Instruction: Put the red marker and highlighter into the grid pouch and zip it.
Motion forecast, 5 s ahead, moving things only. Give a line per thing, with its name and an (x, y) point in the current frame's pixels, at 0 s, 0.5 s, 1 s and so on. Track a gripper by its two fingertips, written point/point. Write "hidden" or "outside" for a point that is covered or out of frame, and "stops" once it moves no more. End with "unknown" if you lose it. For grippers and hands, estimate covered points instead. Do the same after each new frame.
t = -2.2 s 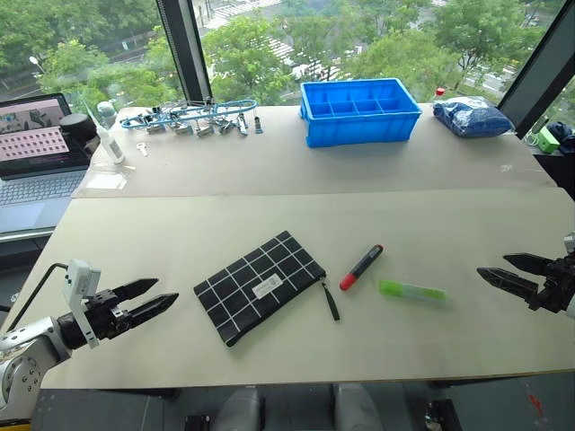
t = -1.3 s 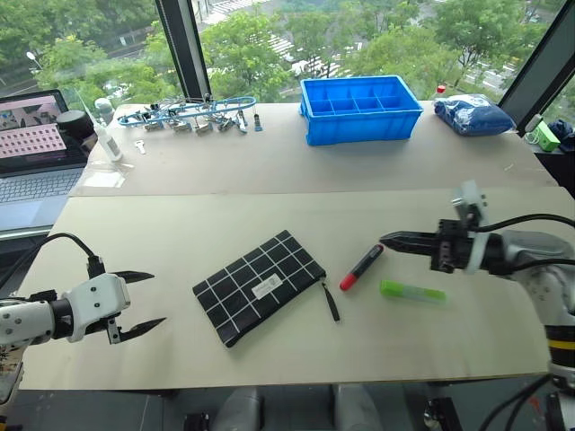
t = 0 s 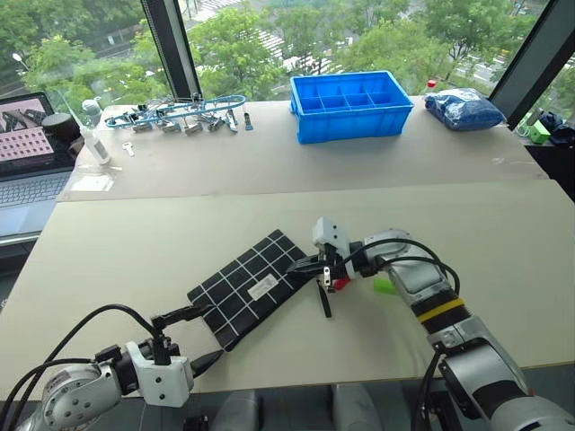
black grid pouch: (258, 286) (258, 285) (259, 284) (260, 283) (262, 279) (261, 273) (258, 249) (263, 234) (272, 232) (279, 232) (279, 234)
left gripper: (215, 305)/(225, 350) (220, 300)/(229, 342) (225, 297)/(233, 335) (230, 297)/(236, 328) (245, 304)/(244, 310) (245, 301)/(246, 306) (235, 271)/(238, 275) (234, 250)/(237, 254) (241, 247)/(243, 251) (247, 247)/(249, 251) (249, 247)/(252, 251)
right gripper: (291, 265)/(286, 272) (295, 263)/(291, 270) (300, 261)/(297, 267) (302, 257)/(300, 262) (305, 256)/(302, 261) (303, 246)/(299, 252) (337, 199)/(327, 205) (354, 193)/(339, 203) (341, 216)/(326, 228) (328, 226)/(317, 234) (306, 237)/(303, 240)

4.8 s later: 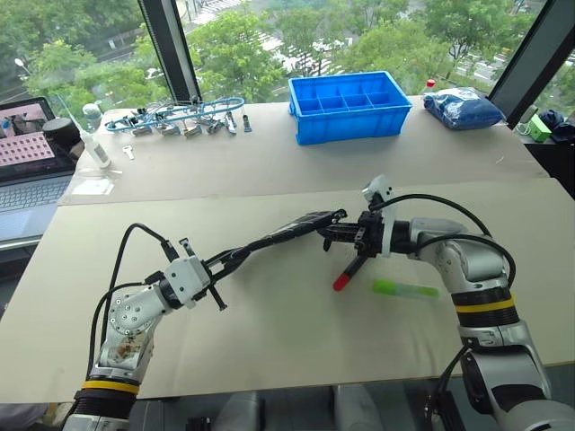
black grid pouch: (281, 234) (277, 233) (282, 232) (290, 232) (298, 231) (295, 233) (295, 232) (296, 232) (300, 241) stops
green highlighter: (411, 291) (411, 291) (411, 291) (411, 291) (411, 291) (411, 291) (409, 283) (396, 259) (371, 232) (379, 240) (375, 241)
left gripper: (250, 248)/(252, 251) (249, 245)/(252, 250) (251, 243)/(254, 247) (253, 241)/(256, 245) (261, 244)/(263, 249) (257, 247)/(260, 251) (257, 247)/(260, 251) (259, 246)/(261, 251) (264, 251)/(266, 256) stops
right gripper: (319, 228)/(316, 231) (286, 251)/(283, 254) (312, 236)/(308, 244) (354, 219)/(347, 235) (429, 264)/(424, 284) (412, 278)/(411, 298) (412, 275)/(409, 291) (400, 251)/(396, 268) (372, 224)/(369, 242) (379, 231)/(376, 248) (376, 232)/(373, 250)

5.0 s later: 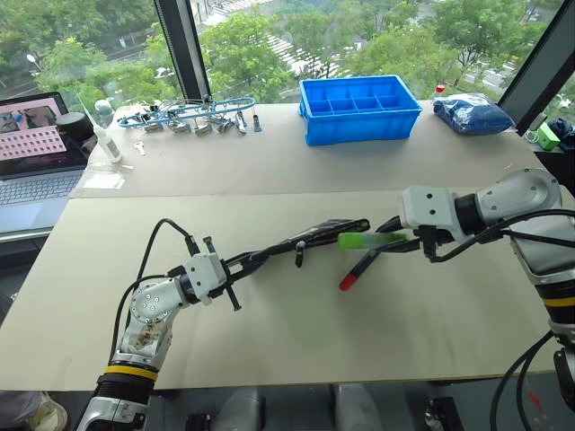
black grid pouch: (305, 241) (302, 244) (296, 243) (299, 238) (302, 239) (304, 233) (299, 233) (295, 232) (292, 231) (296, 233) (298, 234)
red and black marker: (360, 268) (360, 268) (360, 268) (360, 268) (360, 268) (360, 268) (360, 267) (357, 266) (361, 269) (361, 238) (350, 221)
green highlighter: (375, 241) (374, 249) (356, 251) (348, 233) hidden (318, 225) (315, 228) (309, 227) (307, 226) (310, 228) hidden
left gripper: (268, 252)/(270, 257) (272, 258)/(273, 263) (274, 260)/(276, 266) (274, 259)/(275, 265) (272, 254)/(274, 259) (269, 248)/(271, 252) (263, 249)/(266, 253) (258, 250)/(261, 255) (255, 250)/(258, 254) (259, 251)/(262, 256) (264, 251)/(266, 255)
right gripper: (376, 232)/(373, 250) (374, 240)/(373, 257) (356, 242)/(357, 258) (334, 227)/(333, 245) (335, 215)/(333, 240) (382, 174)/(376, 210) (375, 248)/(378, 276) (357, 248)/(365, 275) (362, 262)/(366, 274) (366, 231)/(367, 244) (351, 216)/(352, 229)

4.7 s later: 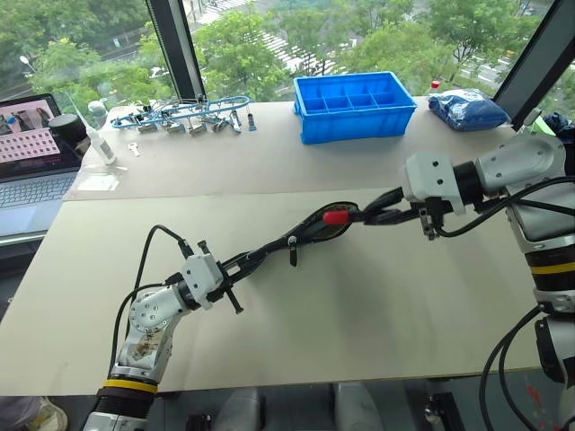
black grid pouch: (297, 233) (299, 235) (301, 236) (300, 232) (301, 232) (300, 232) (295, 228) (298, 235) (301, 236) (318, 249) (336, 270)
red and black marker: (358, 215) (345, 225) (331, 234) hidden (319, 227) (320, 232) hidden hidden hidden hidden hidden
left gripper: (262, 251)/(265, 255) (265, 251)/(267, 255) (267, 251)/(270, 255) (267, 249)/(270, 253) (267, 248)/(270, 253) (267, 251)/(270, 255) (266, 251)/(269, 255) (267, 254)/(270, 258) (269, 257)/(272, 261) (279, 261)/(280, 266) (290, 268)/(289, 284)
right gripper: (362, 211)/(363, 224) (343, 220)/(345, 233) (324, 229)/(327, 242) (319, 205)/(320, 230) (340, 216)/(337, 245) (318, 265)/(316, 289) (281, 241)/(275, 259) (307, 241)/(305, 245) (376, 212)/(369, 221) (410, 211)/(398, 228) (443, 232)/(430, 250)

